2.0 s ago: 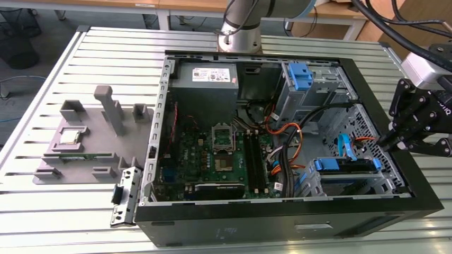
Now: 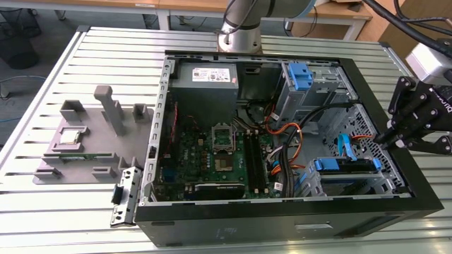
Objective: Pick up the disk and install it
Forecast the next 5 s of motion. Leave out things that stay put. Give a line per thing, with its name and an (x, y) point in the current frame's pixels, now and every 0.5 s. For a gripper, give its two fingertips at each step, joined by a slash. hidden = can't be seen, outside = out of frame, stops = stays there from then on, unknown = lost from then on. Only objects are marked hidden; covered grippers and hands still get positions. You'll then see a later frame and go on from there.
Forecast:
gripper: (383, 140)/(387, 147) (384, 137)/(387, 144) (381, 131)/(384, 138) (379, 130)/(382, 137) (377, 131)/(380, 137) (375, 132)/(378, 139) stops

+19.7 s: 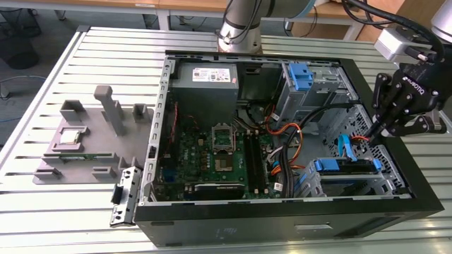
gripper: (372, 138)/(374, 141) (372, 138)/(374, 141) (372, 138)/(374, 142) (373, 139)/(373, 140) (373, 140)/(373, 140) (373, 140)/(373, 140) (373, 140)/(373, 140) (374, 139)/(374, 139) (376, 135)/(376, 135) (377, 134)/(377, 135) (380, 134)/(380, 134)

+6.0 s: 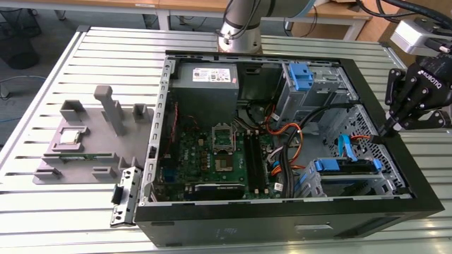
gripper: (385, 134)/(385, 134) (382, 131)/(387, 138) (380, 127)/(390, 141) (376, 127)/(387, 144) (374, 129)/(384, 145) (372, 130)/(383, 147) (371, 131)/(382, 148) (371, 131)/(382, 148) (372, 134)/(380, 145) (374, 136)/(379, 144) (375, 138)/(377, 142)

